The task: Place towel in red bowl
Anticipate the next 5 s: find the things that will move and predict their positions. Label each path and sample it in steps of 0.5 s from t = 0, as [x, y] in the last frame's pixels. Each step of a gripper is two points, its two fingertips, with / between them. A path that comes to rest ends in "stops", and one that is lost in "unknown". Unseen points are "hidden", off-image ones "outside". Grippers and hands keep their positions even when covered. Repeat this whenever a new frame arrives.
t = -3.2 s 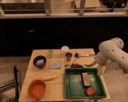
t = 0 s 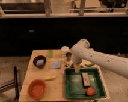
robot's right gripper: [76, 70]/[71, 58] [73, 70]/[69, 57] [70, 69]/[65, 57] [67, 68]/[62, 56] [64, 67]/[60, 55] [62, 67]/[58, 55] [59, 66]/[56, 54] [57, 62]/[56, 57] [55, 59]/[55, 58] [58, 62]/[56, 57] [58, 67]/[54, 55]

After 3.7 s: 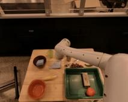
robot's right gripper: [56, 60]/[56, 58] [55, 59]/[55, 58] [58, 64]/[56, 56] [57, 67]/[52, 56] [56, 68]/[51, 58] [56, 68]/[51, 58] [56, 68]/[51, 58] [57, 69]/[52, 59] [57, 69]/[52, 59] [57, 69]/[53, 59] [56, 66]/[54, 62]

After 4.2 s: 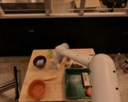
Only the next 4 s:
folded gray towel: [55, 65] [55, 65] [55, 64] [55, 64] [54, 64] [54, 63] [54, 63] stops
robot's right gripper: [57, 69]/[53, 59] [57, 68]/[53, 60] [56, 65]/[55, 63] [55, 64]/[55, 64] [56, 62]/[55, 62] [56, 61]/[56, 60] [55, 60]/[55, 60] [55, 61]/[54, 60] [54, 61]/[54, 61]

